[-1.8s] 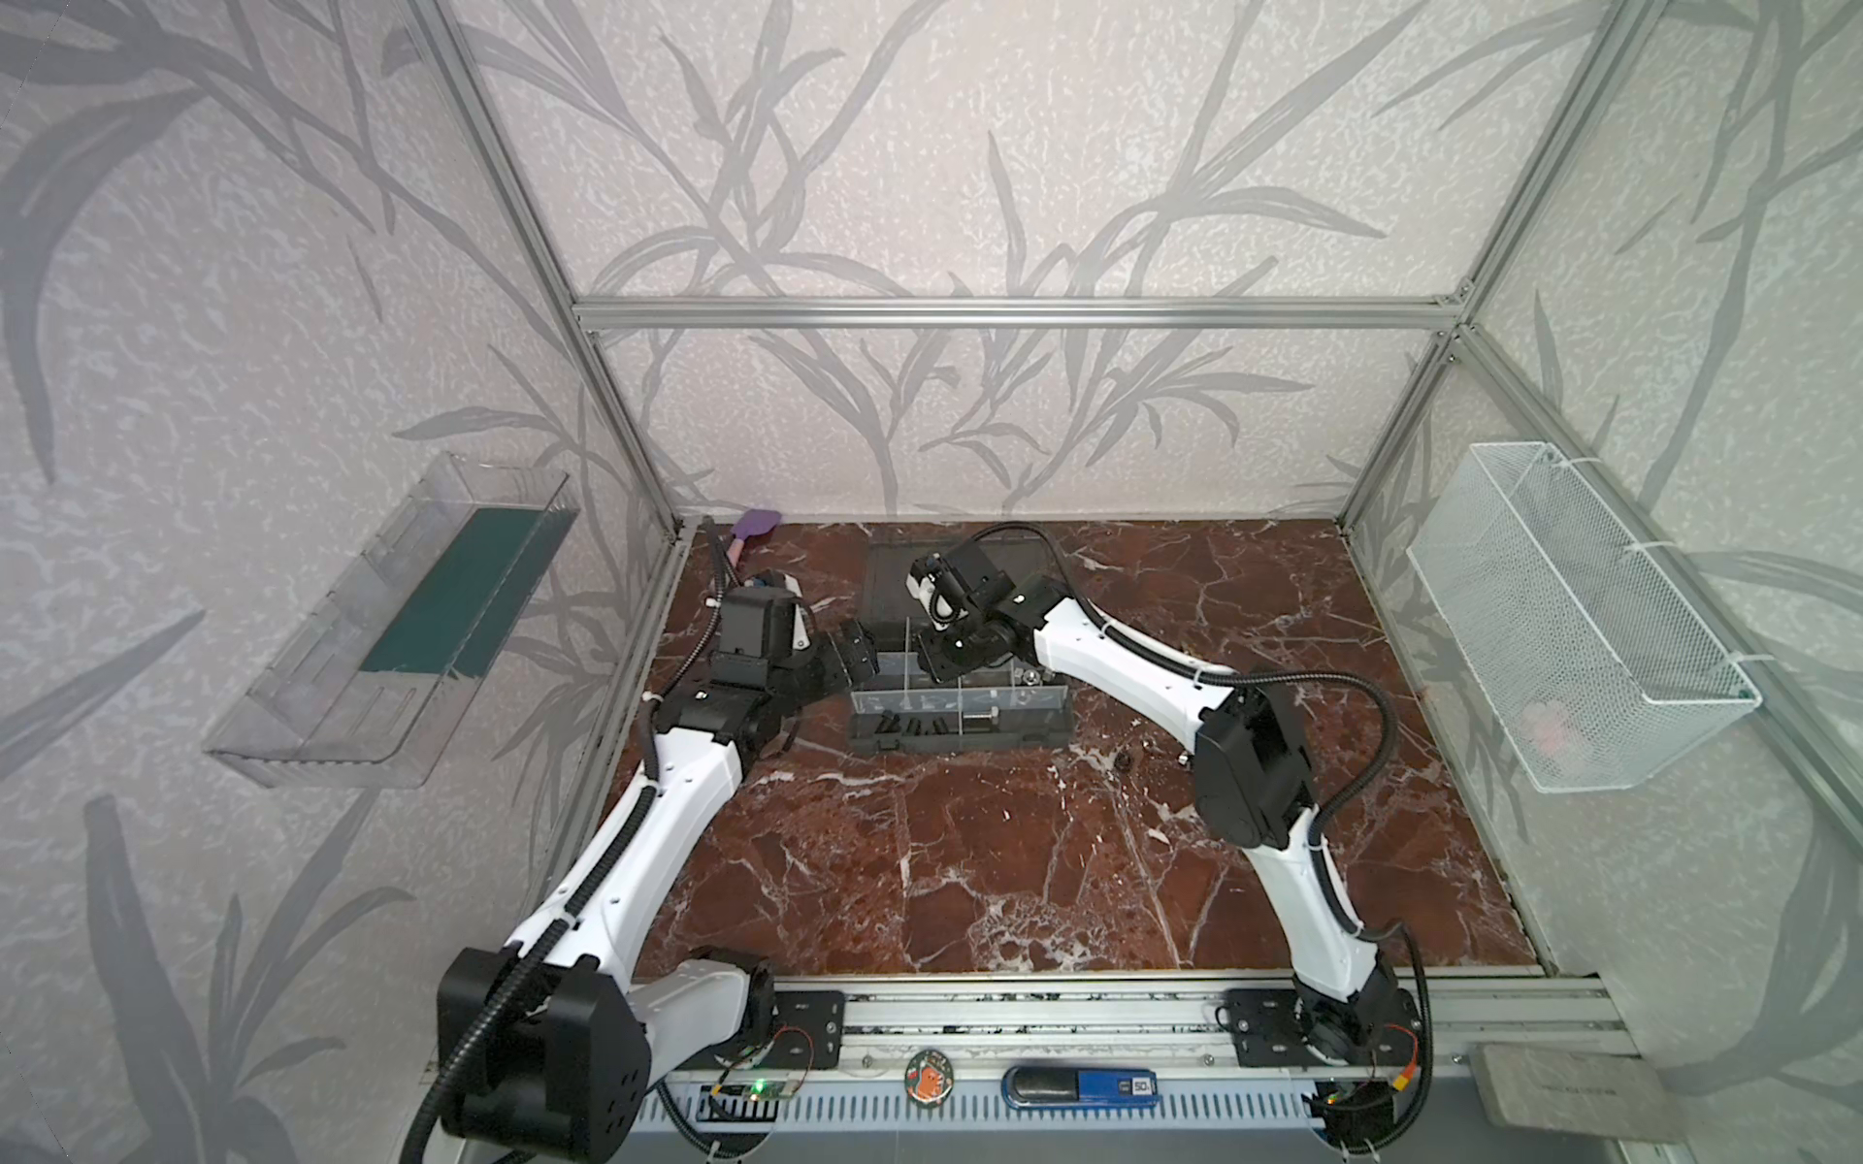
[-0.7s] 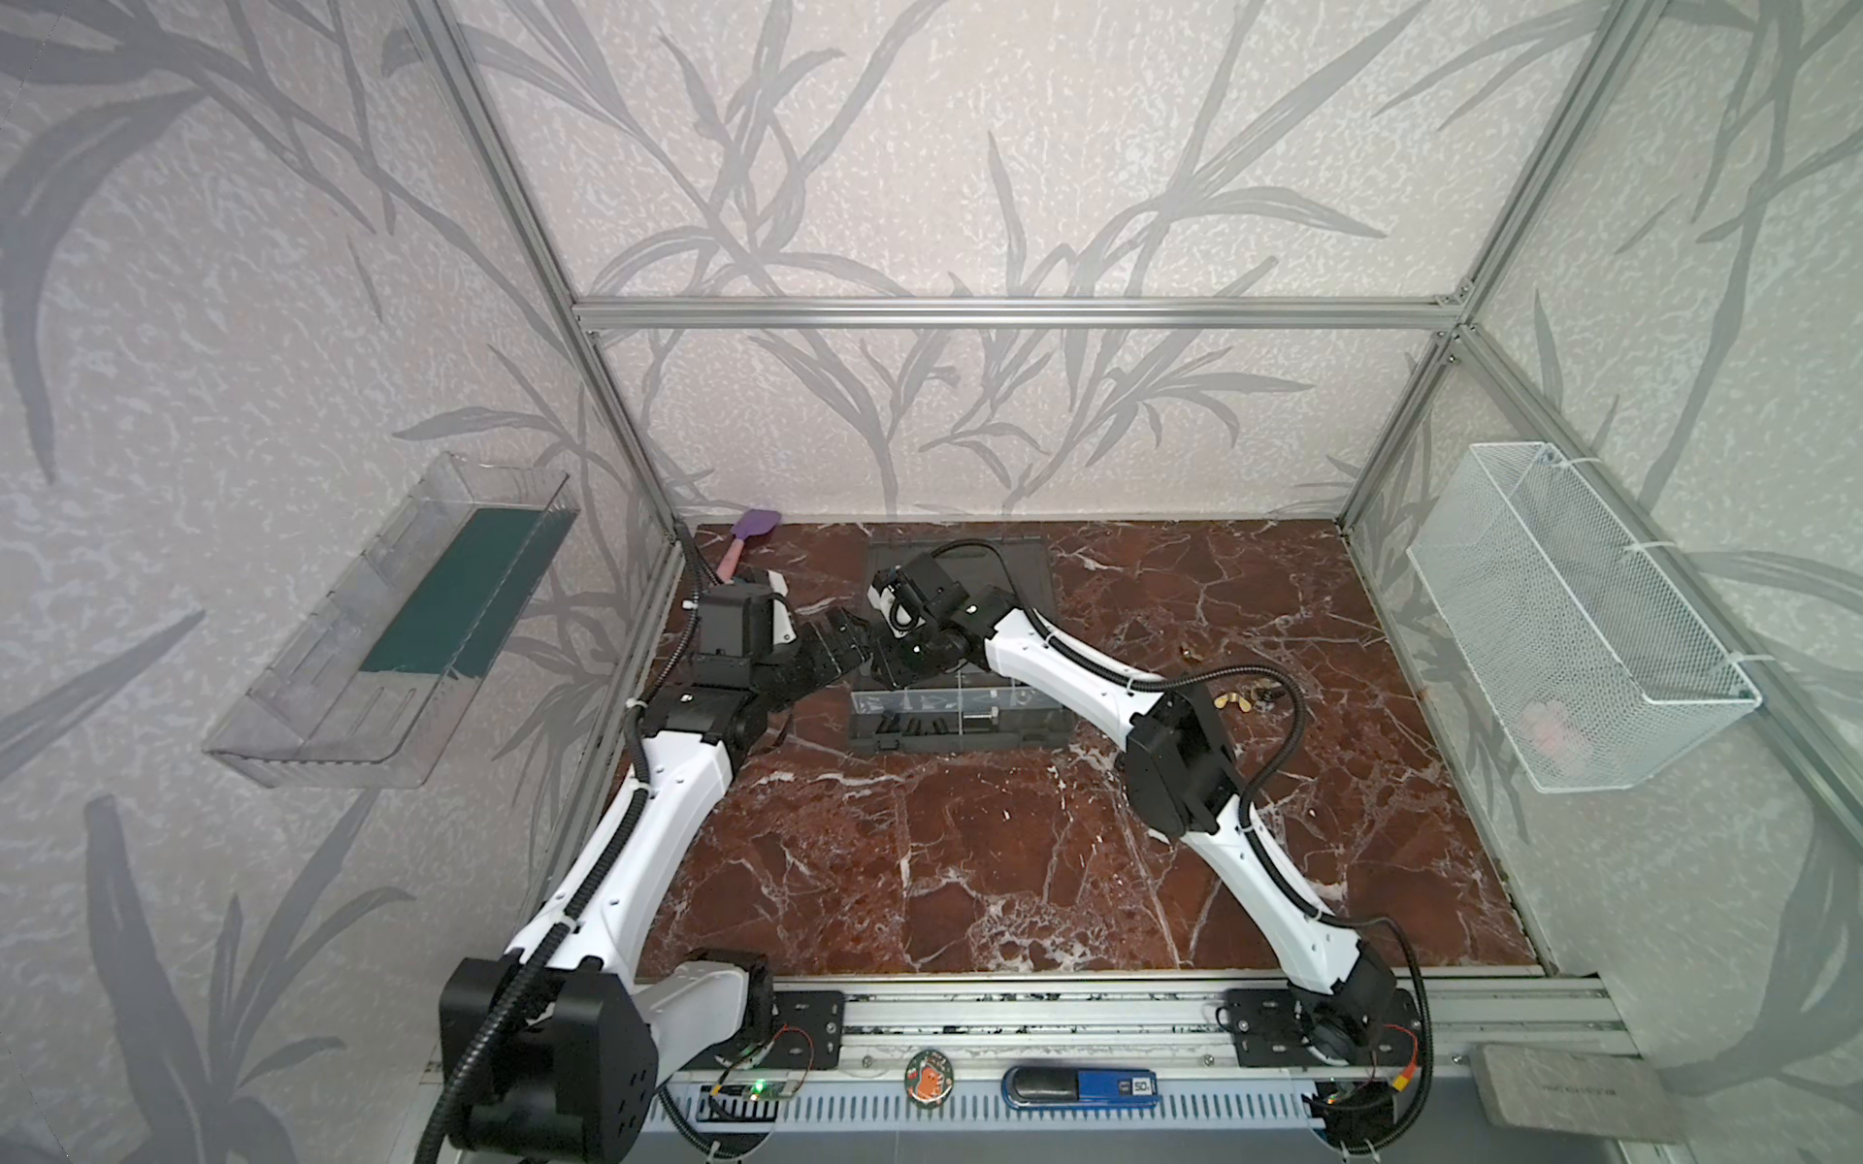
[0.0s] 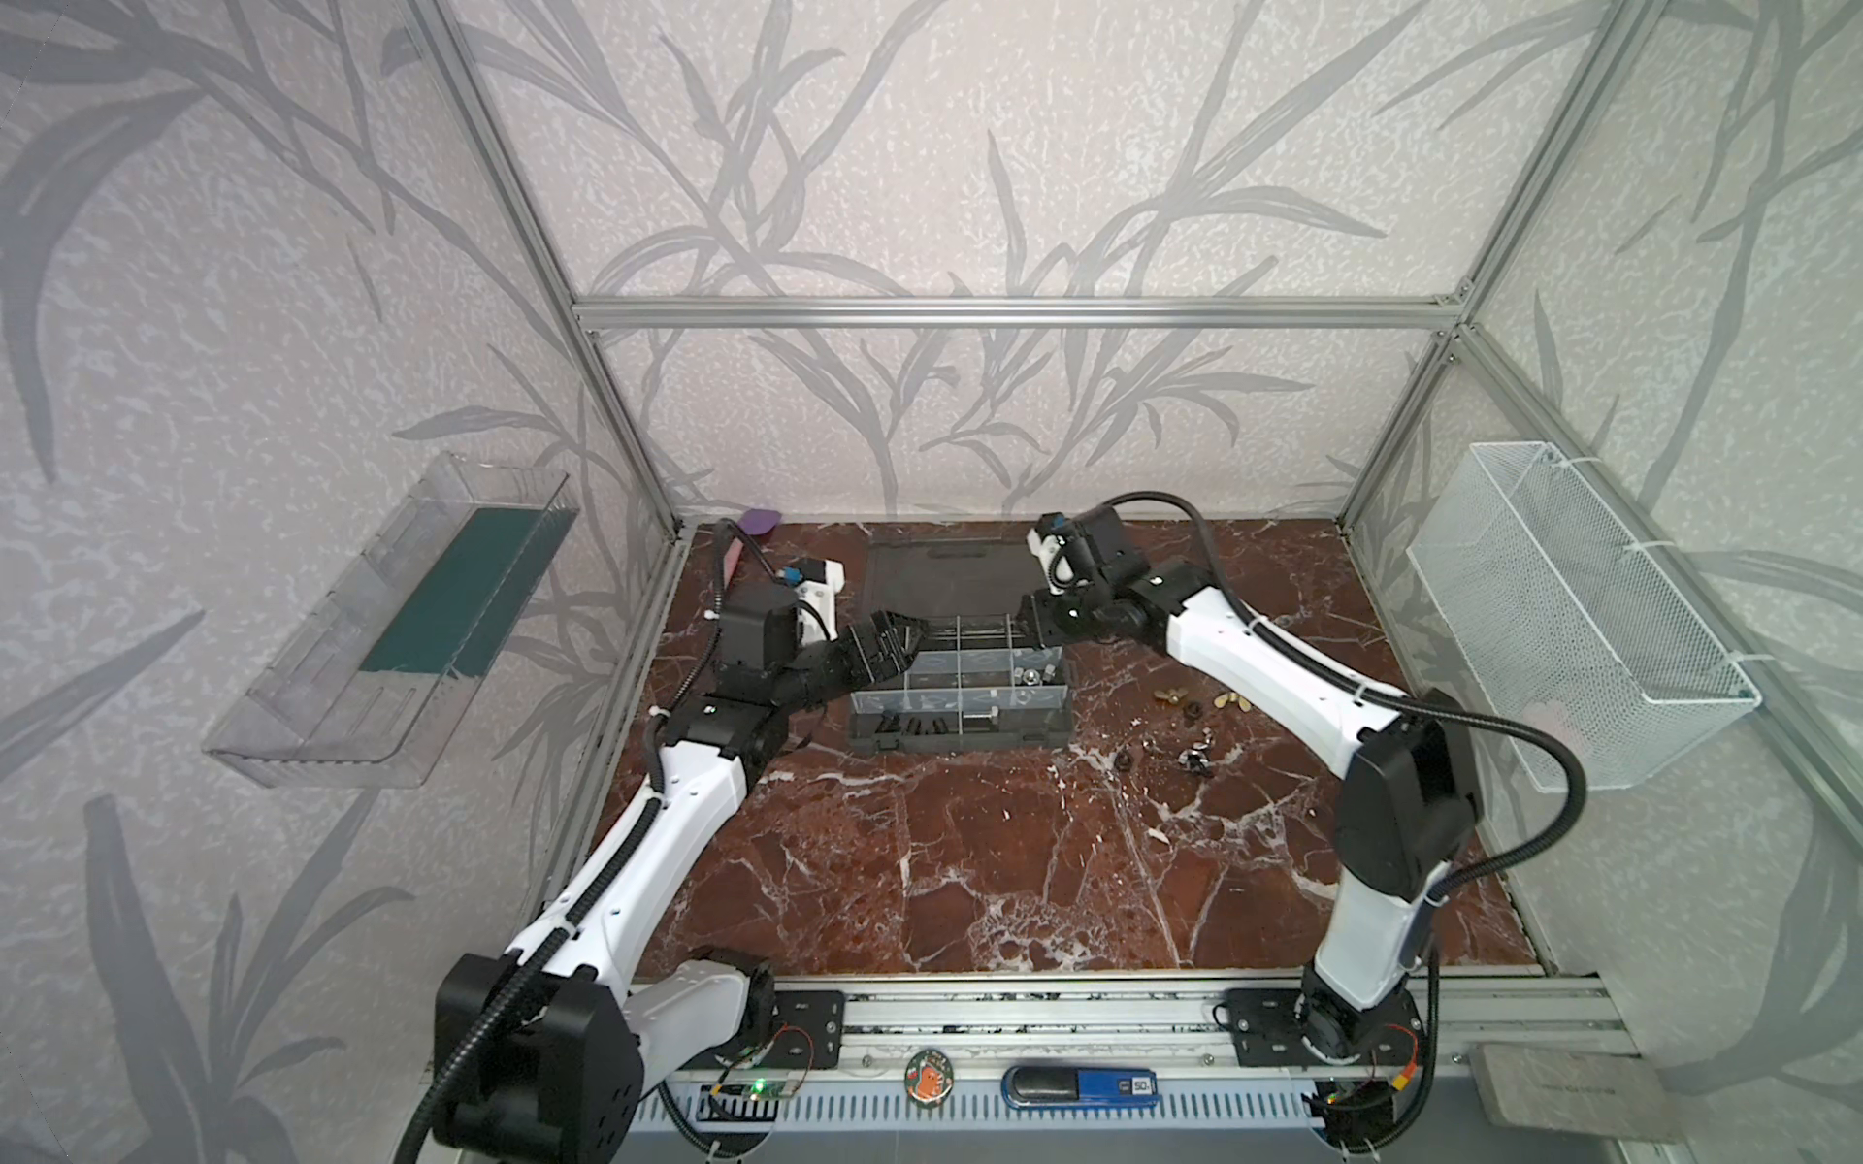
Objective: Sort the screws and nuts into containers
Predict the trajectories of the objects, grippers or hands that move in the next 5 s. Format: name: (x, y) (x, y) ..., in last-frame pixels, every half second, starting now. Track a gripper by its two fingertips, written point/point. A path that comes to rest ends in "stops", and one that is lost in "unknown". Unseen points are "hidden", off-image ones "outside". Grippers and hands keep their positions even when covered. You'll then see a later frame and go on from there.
robot's left gripper: (880, 650)/(930, 629) (985, 665)/(1042, 663) (1031, 676)/(1088, 678) (1033, 674)/(1090, 677) (1031, 671)/(1089, 674) (995, 642)/(1055, 641) (886, 625)/(947, 606) (819, 662)/(877, 631) (816, 658)/(870, 624) stops
robot's right gripper: (1019, 624)/(1049, 618) (1168, 700)/(1201, 702) (1185, 723)/(1215, 726) (1178, 706)/(1204, 709) (1184, 709)/(1200, 710) (1161, 675)/(1177, 676) (1030, 627)/(1045, 625) (913, 650)/(927, 646) (873, 655)/(887, 652) (869, 665)/(895, 659) (963, 600)/(995, 593)

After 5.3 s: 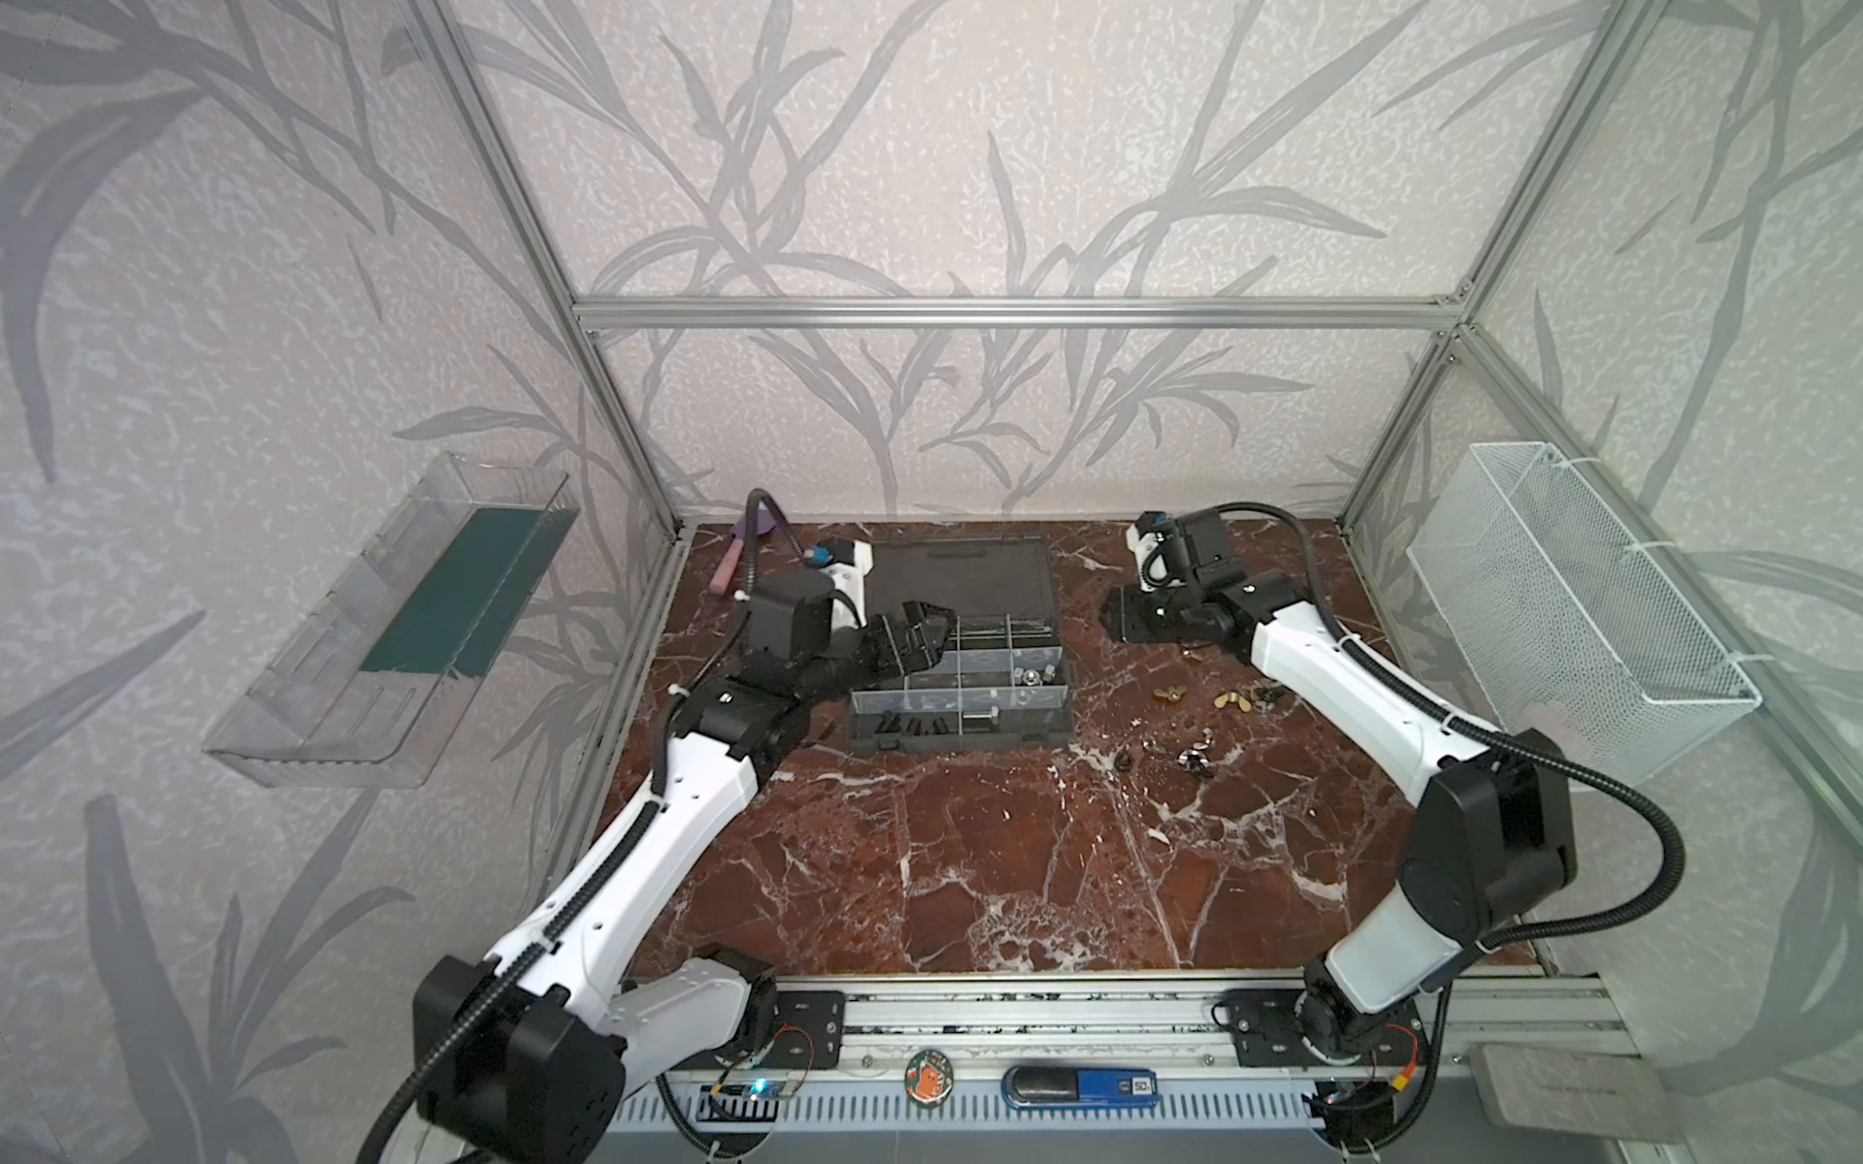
robot's left gripper: (892, 631)/(953, 617) (1008, 644)/(1069, 641) (1011, 659)/(1070, 653) (1011, 659)/(1071, 653) (1011, 659)/(1070, 653) (1010, 659)/(1070, 653) (1010, 659)/(1070, 653) (995, 648)/(1055, 641) (907, 628)/(965, 607) (847, 673)/(902, 645) (835, 663)/(889, 635)
robot's right gripper: (1098, 617)/(1132, 617) (1168, 682)/(1203, 684) (1133, 735)/(1165, 733) (1106, 757)/(1137, 751) (1108, 768)/(1138, 761) (1109, 766)/(1132, 758) (1116, 766)/(1131, 760) (1112, 742)/(1127, 737) (1060, 665)/(1075, 660) (957, 643)/(971, 640) (881, 652)/(895, 650)

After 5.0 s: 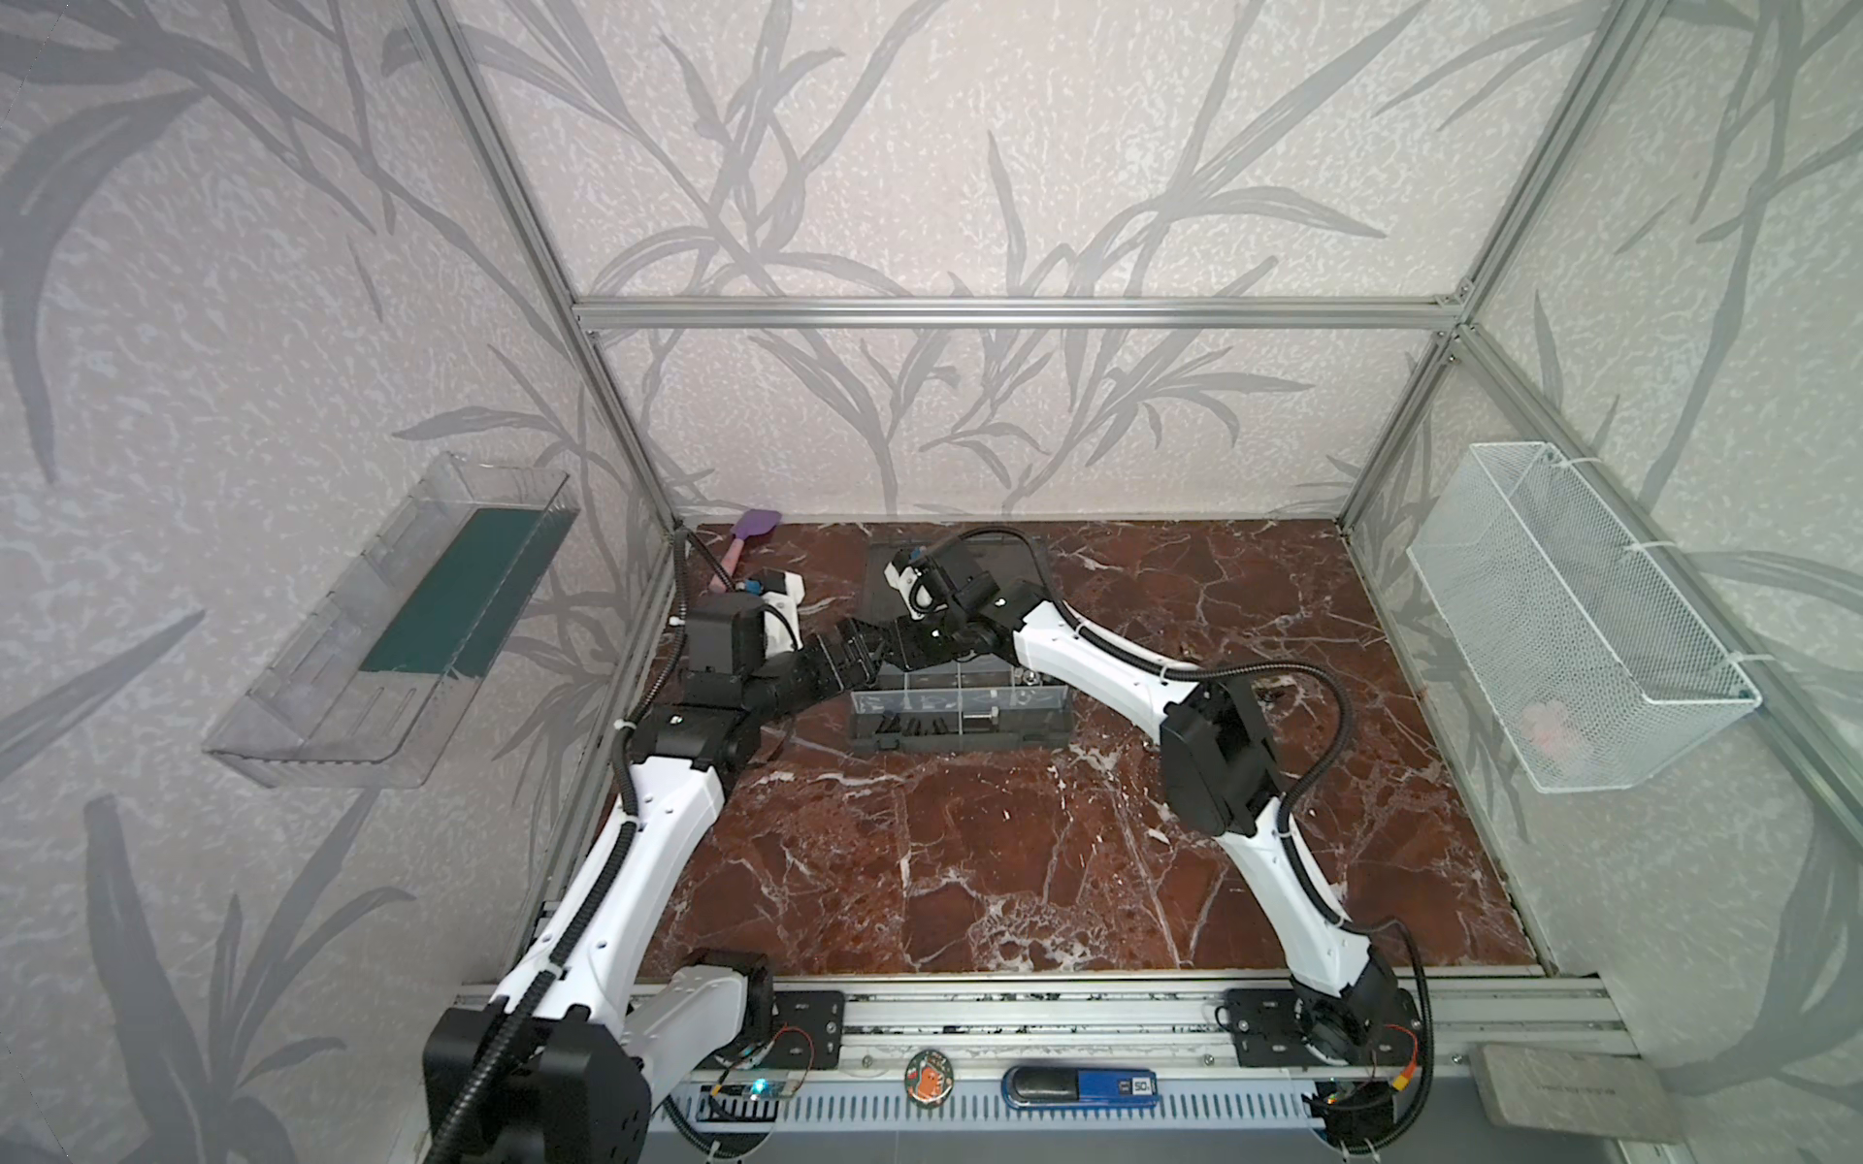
robot's left gripper: (835, 663)/(889, 635) (829, 664)/(882, 634) (831, 661)/(883, 632) (851, 660)/(900, 634) (992, 647)/(1053, 643) (1087, 657)/(1150, 671) (1075, 670)/(1139, 689) stops
robot's right gripper: (881, 652)/(895, 650) (869, 672)/(891, 668) (878, 671)/(906, 664) (995, 636)/(1051, 626) (1142, 658)/(1209, 664) (1215, 675)/(1281, 697) (1227, 669)/(1290, 694) (1195, 660)/(1254, 682) (1159, 668)/(1220, 684) (1211, 675)/(1264, 690) (1214, 698)/(1245, 707)

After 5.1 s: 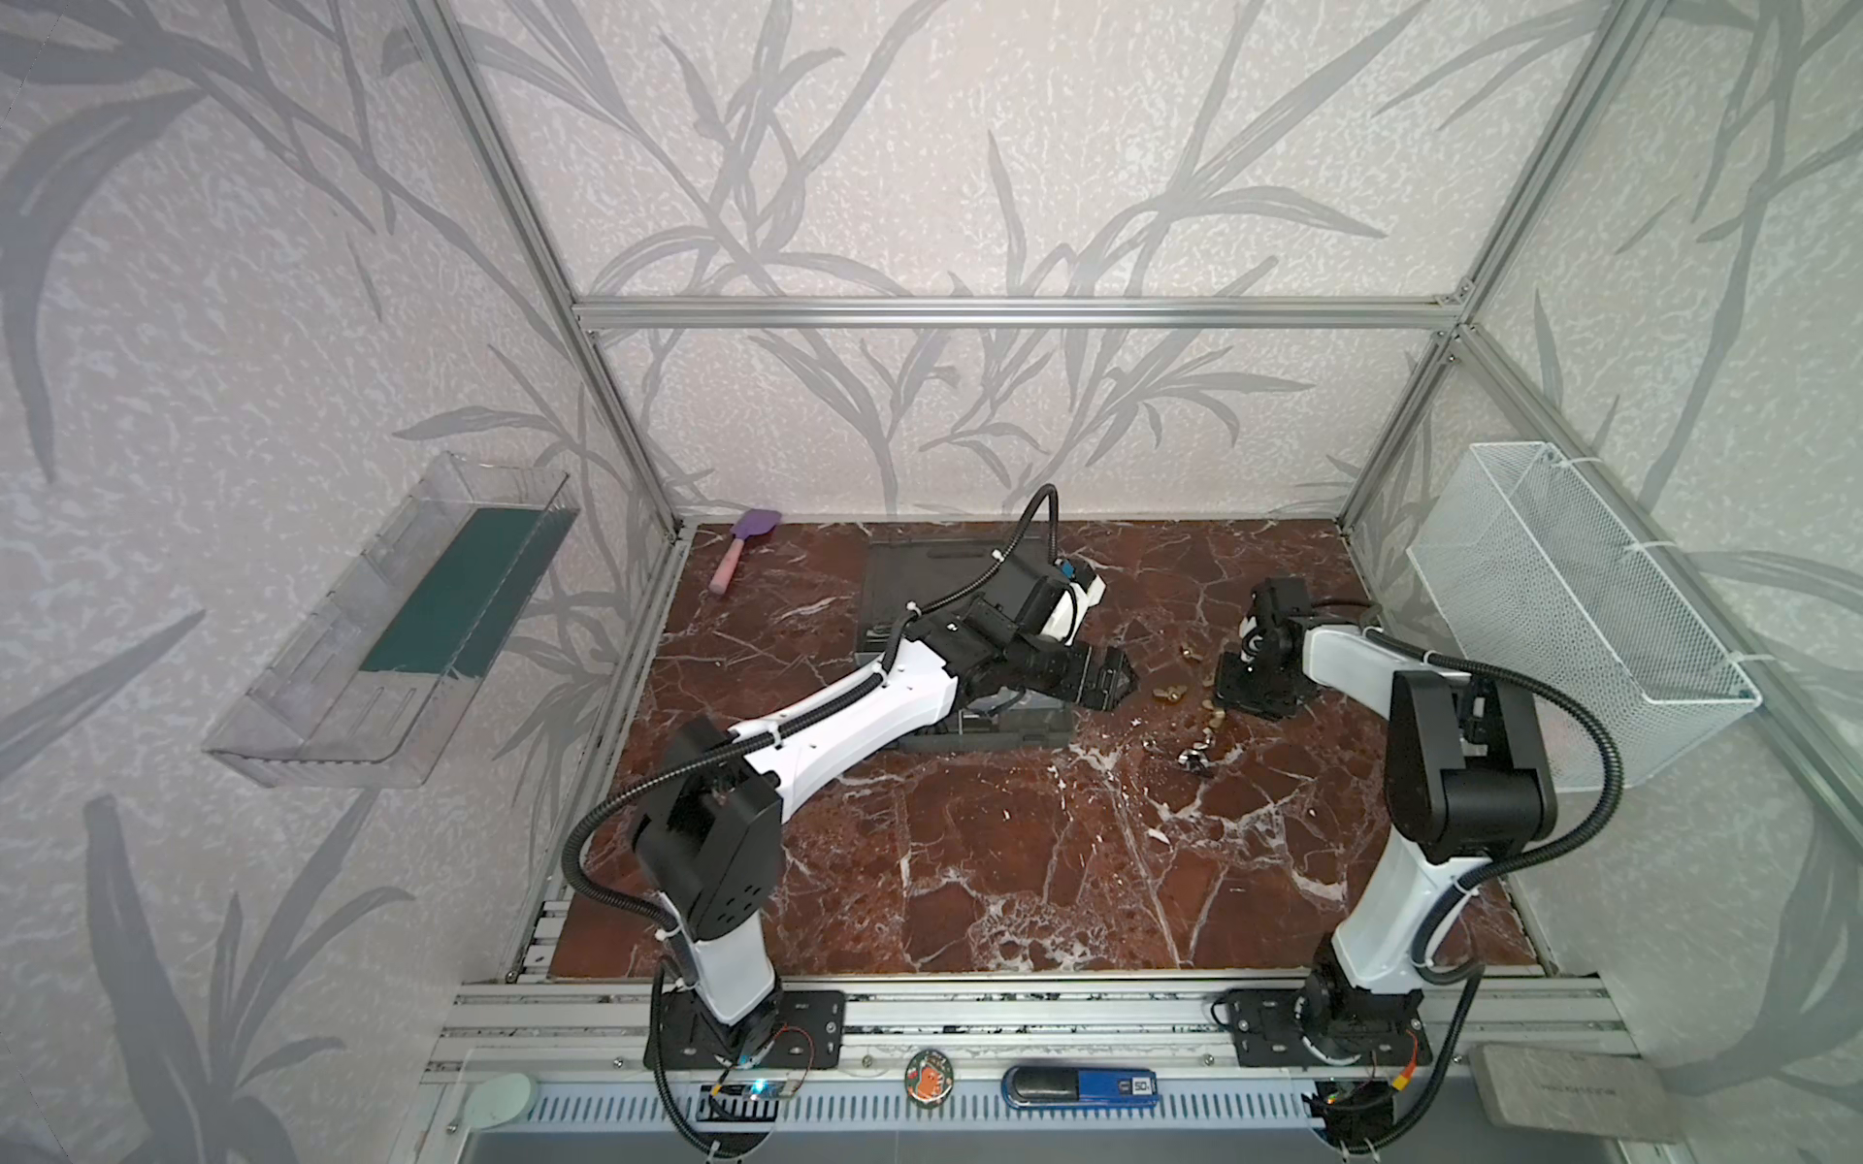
robot's left gripper: (1073, 667)/(1137, 686) (1073, 669)/(1136, 687) (1073, 669)/(1136, 687) (1073, 669)/(1136, 687) (1075, 672)/(1138, 690) (1076, 673)/(1140, 691) (1076, 673)/(1140, 692) (1078, 676)/(1142, 695) (1078, 676)/(1142, 695) (1070, 672)/(1135, 689) (1022, 630)/(1085, 631)
robot's right gripper: (1213, 700)/(1241, 708) (1220, 698)/(1235, 701) (1220, 694)/(1230, 695) (1219, 698)/(1229, 700) (1216, 706)/(1226, 707) (1222, 709)/(1232, 710) (1223, 719)/(1234, 720) (1224, 719)/(1231, 720) (1224, 716)/(1228, 717) (1210, 698)/(1214, 698) (1149, 650)/(1153, 649)

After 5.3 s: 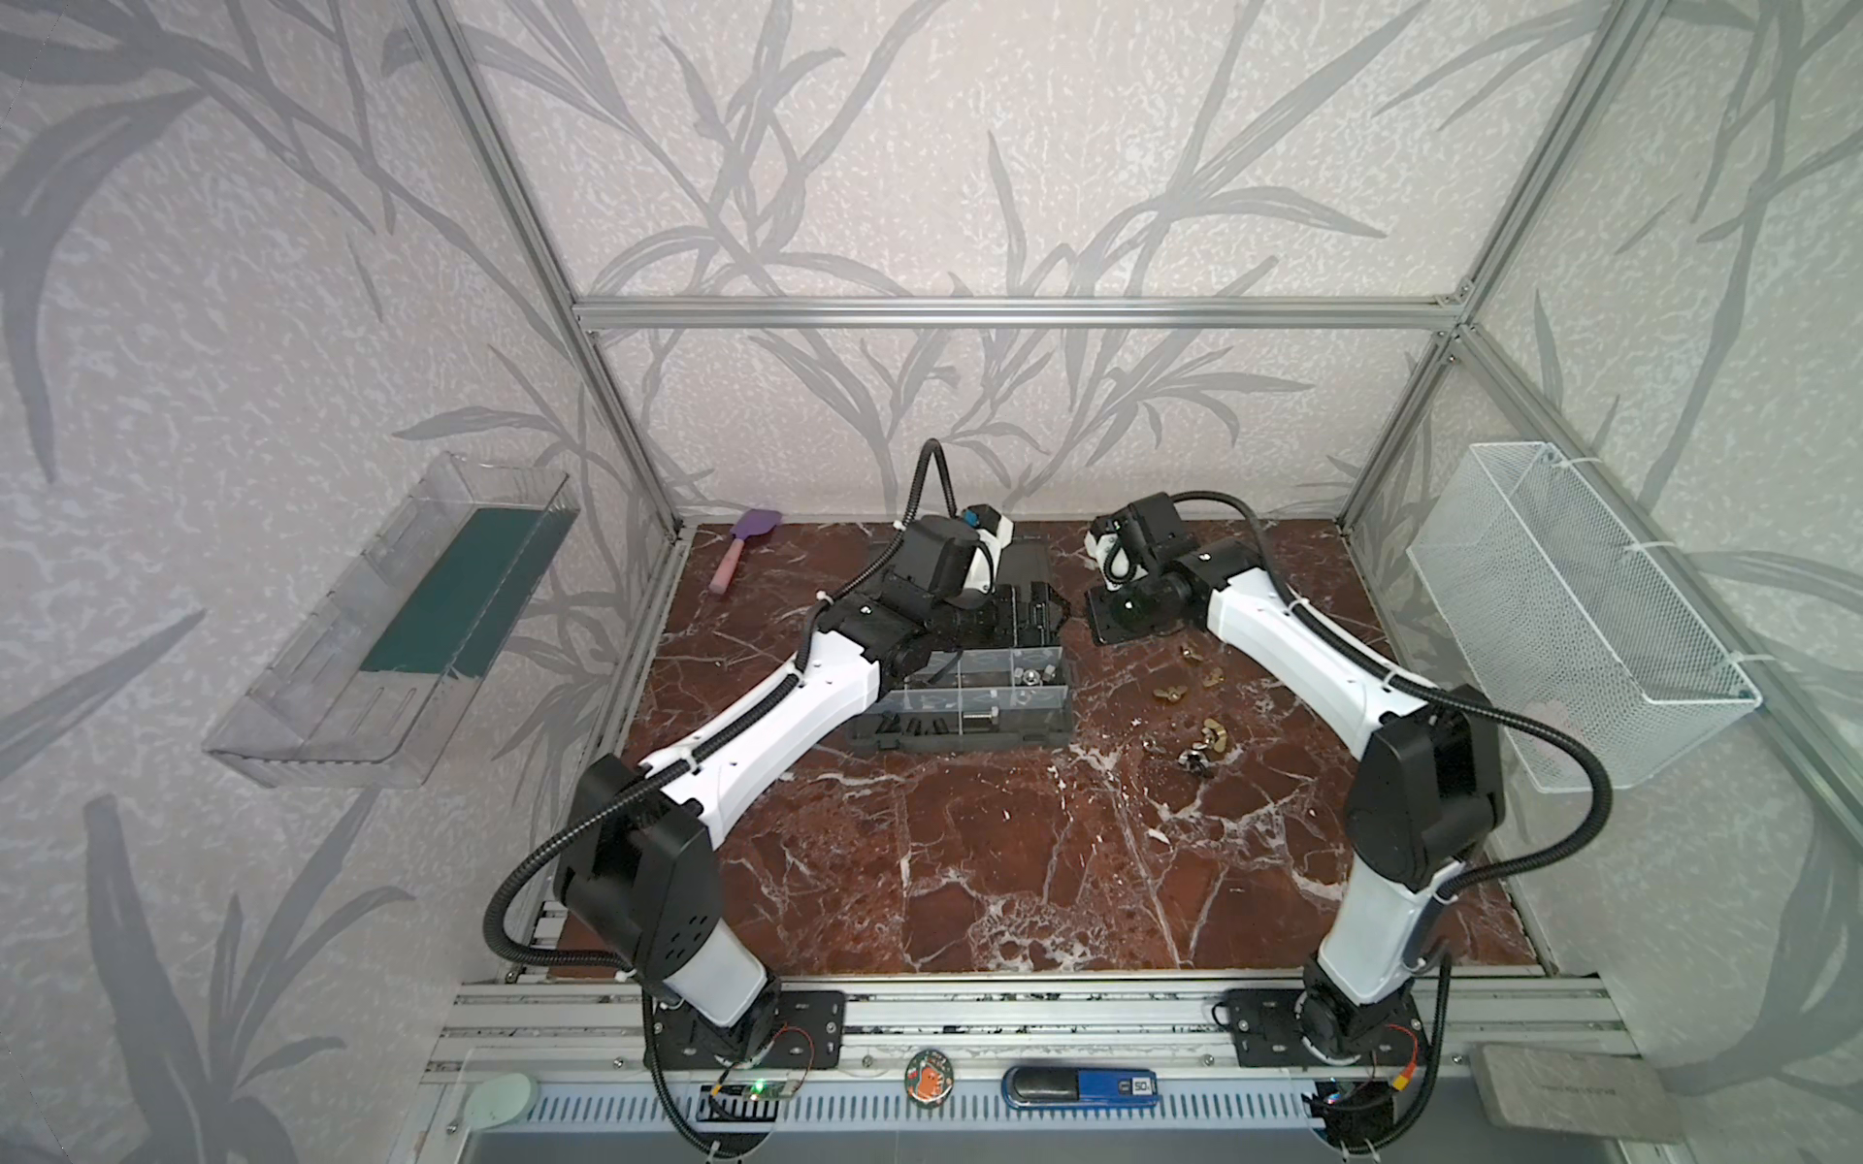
robot's left gripper: (1002, 610)/(1066, 608) (950, 660)/(1013, 648) (951, 657)/(1012, 641) (957, 649)/(1017, 633) (966, 648)/(1023, 631) (1027, 650)/(1088, 647) (1098, 681)/(1161, 688) (1095, 684)/(1159, 691) (1092, 686)/(1156, 694) stops
robot's right gripper: (1093, 625)/(1097, 624) (1038, 638)/(1042, 637) (1025, 643)/(1029, 642) (1025, 645)/(1035, 642) (1037, 634)/(1049, 631) (1156, 647)/(1174, 646) (1192, 757)/(1211, 759) (1188, 765)/(1206, 767) (1184, 764)/(1199, 765) stops

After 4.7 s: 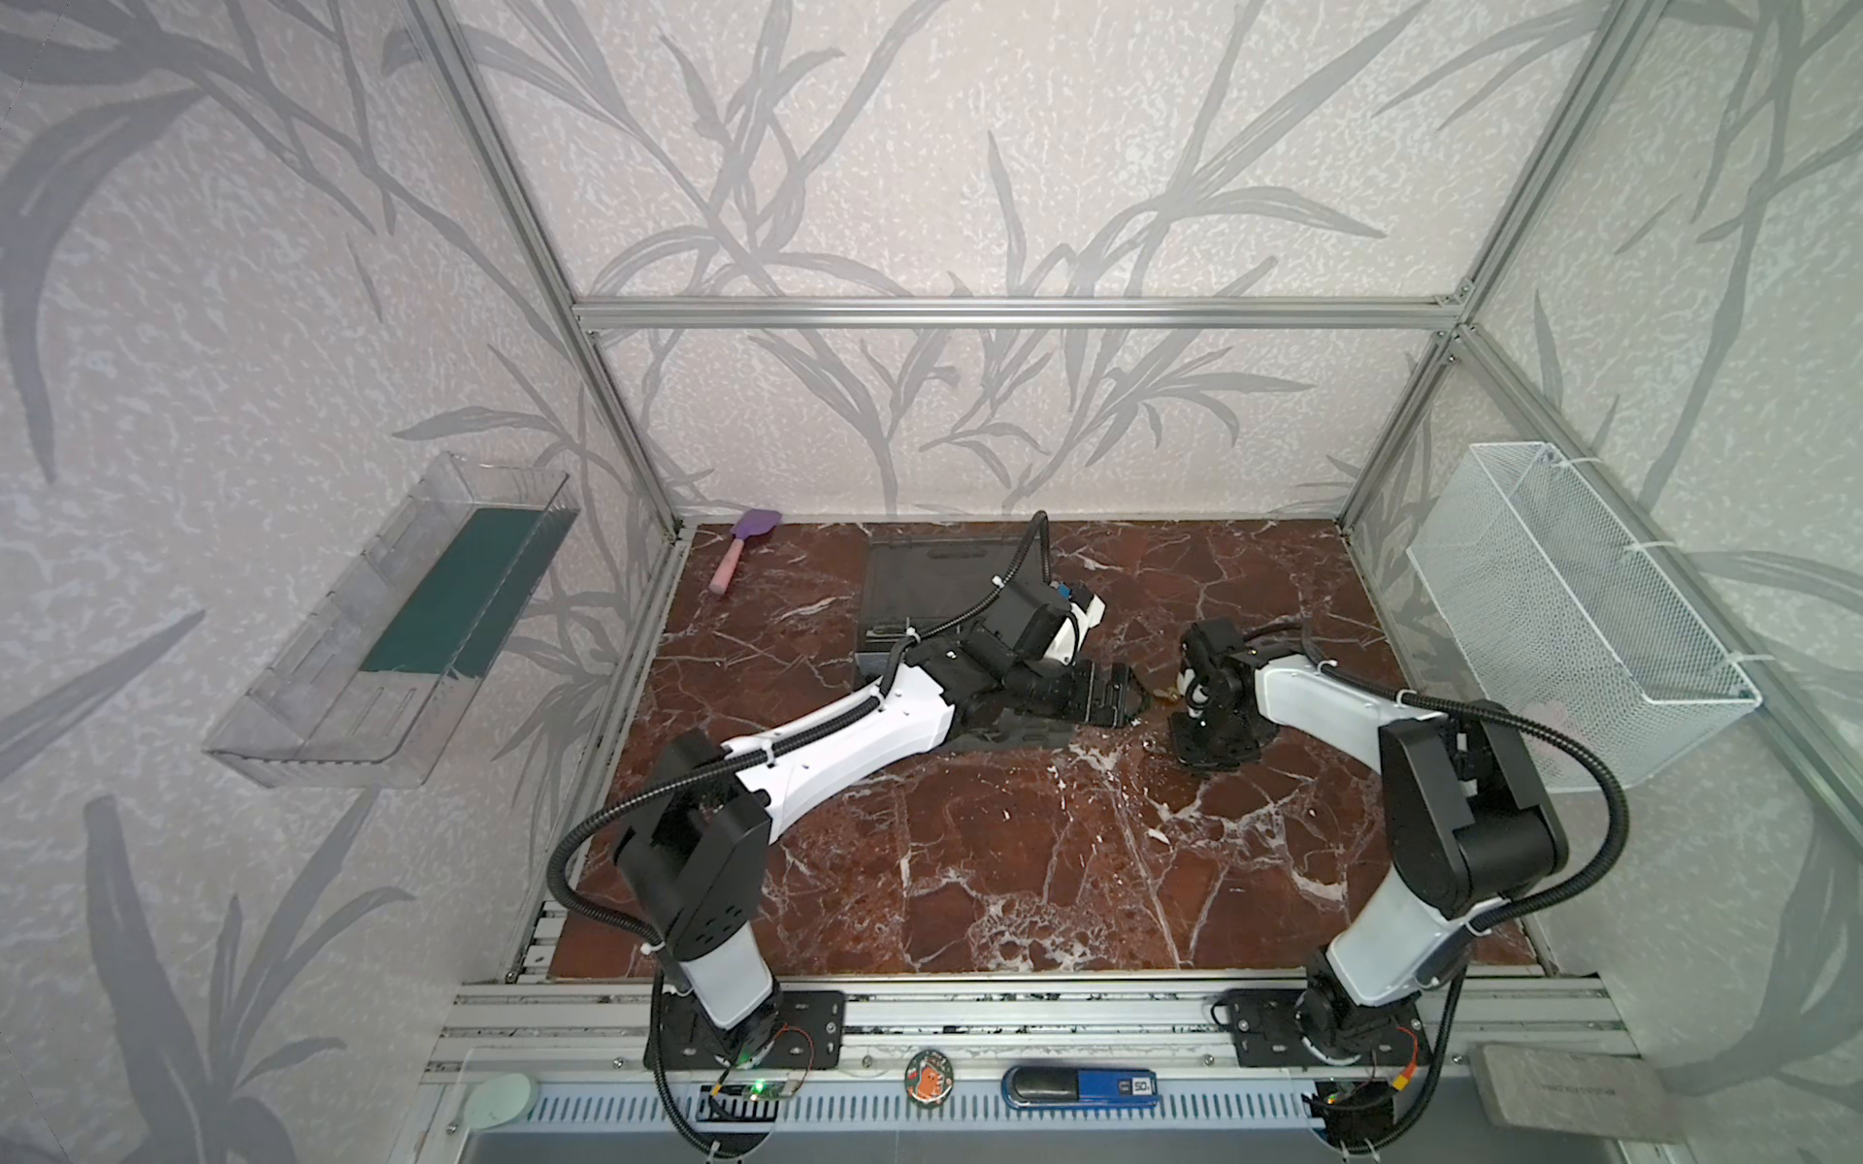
robot's left gripper: (1086, 696)/(1150, 704) (1084, 697)/(1148, 704) (1075, 689)/(1140, 696) (1029, 659)/(1092, 657) (961, 638)/(1022, 626) (942, 645)/(1002, 631) (940, 641)/(1001, 628) (949, 646)/(1011, 635) (1011, 668)/(1075, 668) (1036, 673)/(1100, 675) (1043, 675)/(1107, 678)
robot's right gripper: (1183, 769)/(1195, 769) (1179, 764)/(1185, 764) (1165, 739)/(1169, 739) (1114, 661)/(1119, 660) (1034, 620)/(1038, 620) (1022, 639)/(1033, 638) (1023, 637)/(1037, 636) (1069, 617)/(1093, 615) (1145, 704)/(1172, 703) (1171, 741)/(1199, 737) (1176, 750)/(1197, 747)

